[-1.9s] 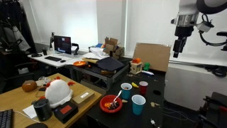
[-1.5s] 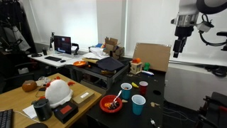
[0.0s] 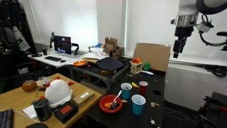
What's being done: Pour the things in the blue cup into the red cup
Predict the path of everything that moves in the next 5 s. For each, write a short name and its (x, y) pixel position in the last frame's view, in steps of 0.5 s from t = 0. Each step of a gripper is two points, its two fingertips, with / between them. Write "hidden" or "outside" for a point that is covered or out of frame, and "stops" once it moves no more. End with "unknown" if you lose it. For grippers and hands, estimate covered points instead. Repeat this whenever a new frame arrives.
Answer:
gripper: (179, 53)/(175, 57) (175, 58)/(171, 63) (163, 69)/(158, 73) (151, 80)/(146, 85) (145, 89)/(140, 94) (143, 93)/(137, 99) (141, 95)/(135, 102) (141, 96)/(135, 102) (139, 96)/(133, 102) (138, 96)/(132, 102) (133, 92)/(126, 98)

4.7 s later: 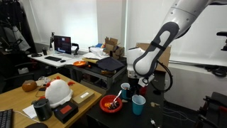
gripper: (137, 95)/(131, 101) (129, 91)/(123, 97) (120, 94)/(114, 102) (115, 96)/(109, 104) (115, 99)/(108, 107) (118, 97)/(111, 104) (121, 100)/(113, 108) (119, 105)/(115, 108) (116, 106)/(116, 106) (116, 105)/(115, 105) (113, 102)/(113, 103)

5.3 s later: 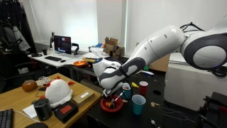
gripper: (113, 98)/(110, 100) (113, 93)/(105, 98) (113, 91)/(104, 96) (121, 89)/(111, 94) (130, 89)/(120, 94) (145, 96)/(135, 99) (150, 97)/(140, 99) (151, 96)/(140, 97) (143, 95)/(133, 98) (136, 96)/(129, 103) (137, 95)/(132, 103)

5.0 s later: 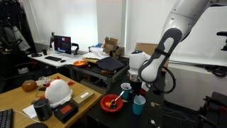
blue plastic cup: (138, 104) (138, 104) (138, 104) (138, 105) (137, 104) (135, 104) (137, 100) (139, 95) (142, 88) (141, 83) (138, 82)
gripper: (137, 95)/(132, 103) (135, 96)/(130, 103) (137, 101)/(132, 108) (135, 104)/(132, 108) (134, 105)/(133, 106) (132, 103)/(132, 104) (134, 101)/(133, 101) (137, 95)/(136, 95) (140, 87)/(140, 88) (140, 81)/(140, 81) (136, 80)/(136, 80)

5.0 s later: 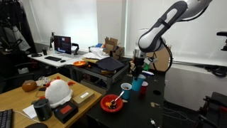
blue plastic cup: (138, 82) (140, 80) (141, 79) (142, 79) (140, 78) (137, 77) (136, 76) (135, 75) (133, 75) (131, 75) (130, 73)
gripper: (136, 80)/(136, 80) (138, 77)/(138, 77) (140, 76)/(140, 76) (140, 76)/(140, 76) (140, 75)/(140, 75) (136, 73)/(136, 73) (136, 73)/(135, 72) (136, 71)/(135, 71) (133, 71)/(132, 71) (132, 72)/(132, 72) (131, 70)/(131, 70)

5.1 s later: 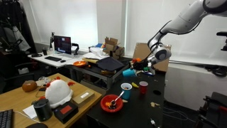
blue plastic cup: (129, 73) (133, 75) (134, 76) (135, 77) (135, 77) (135, 76) (136, 76) stops
gripper: (131, 70)/(131, 70) (135, 72)/(135, 72) (136, 74)/(136, 74) (137, 75)/(137, 75) (138, 74)/(138, 74) (138, 73)/(138, 73) (139, 73)/(139, 73) (142, 75)/(142, 74) stops

